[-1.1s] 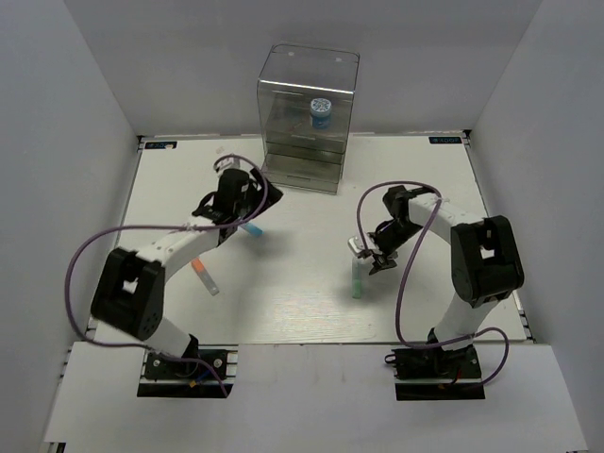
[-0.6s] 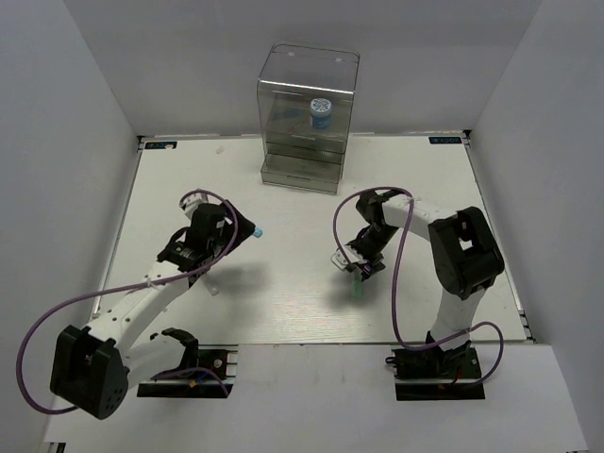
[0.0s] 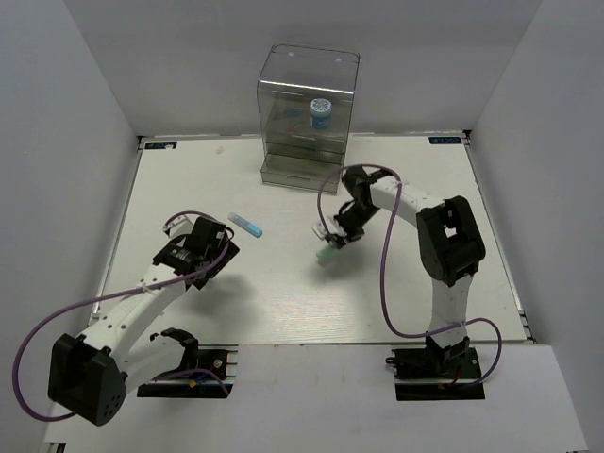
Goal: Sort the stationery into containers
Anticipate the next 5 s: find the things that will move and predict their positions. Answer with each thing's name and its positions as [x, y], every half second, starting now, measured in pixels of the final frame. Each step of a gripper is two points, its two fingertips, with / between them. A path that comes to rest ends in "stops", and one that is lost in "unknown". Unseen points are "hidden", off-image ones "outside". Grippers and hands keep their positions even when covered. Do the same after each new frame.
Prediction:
green highlighter: [331, 248] [305, 158] [311, 166] [312, 171] stops
orange highlighter: hidden hidden hidden hidden hidden hidden [277, 177] [293, 159] [296, 166] stops
robot's left gripper: [209, 273]/[231, 252] [203, 282]/[228, 265] [199, 282]/[224, 265] [201, 283]/[223, 268] [209, 279]/[217, 273] [235, 251]/[241, 247] [282, 182]/[285, 177] [299, 164]/[300, 158] [301, 166]/[304, 149] [265, 184]/[278, 162] [244, 238]/[259, 222]
robot's right gripper: [338, 248]/[333, 242] [309, 161]/[309, 153] [315, 171]/[316, 163] [312, 177]/[317, 163] [320, 187]/[328, 169] [333, 184]/[333, 184] [343, 178]/[343, 178] [353, 177]/[353, 177] [356, 176]/[356, 175] [350, 191]/[362, 176] [355, 187]/[355, 187]

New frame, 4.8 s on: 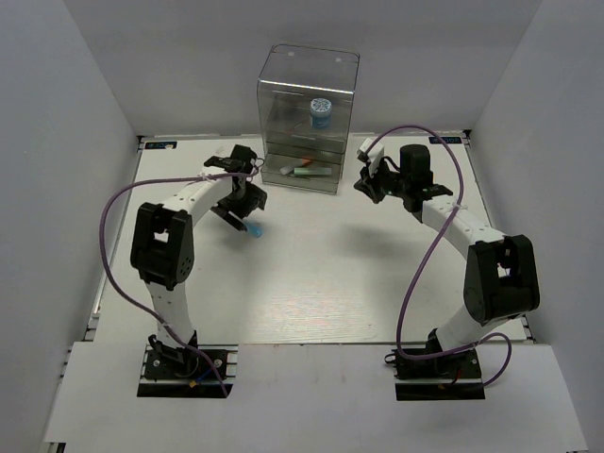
blue highlighter: [245, 225] [245, 225] [251, 220] [272, 180] [286, 155] [289, 154] hidden [276, 168] [276, 167] hidden hidden
clear plastic drawer: [302, 172] [302, 172] [302, 172] [302, 172] [302, 172] [302, 172] [302, 172] [302, 172] [302, 170] [304, 159] [305, 153]
robot's left gripper: [245, 228]/[261, 210] [243, 239]/[257, 226] [252, 231]/[256, 227] [284, 178]/[287, 172] [295, 157]/[297, 150] [297, 164]/[299, 149] [300, 167]/[304, 155] [277, 209]/[282, 204] [243, 241]/[258, 230] [233, 251]/[250, 238] [233, 251]/[250, 238]
robot's right gripper: [355, 185]/[355, 185] [355, 187]/[355, 187] [350, 194]/[360, 181] [347, 200]/[361, 178] [347, 202]/[362, 180] [347, 202]/[362, 180] [347, 205]/[357, 183] [325, 209]/[325, 205] [302, 194]/[303, 189] [303, 181]/[305, 175] [307, 172]/[310, 165]

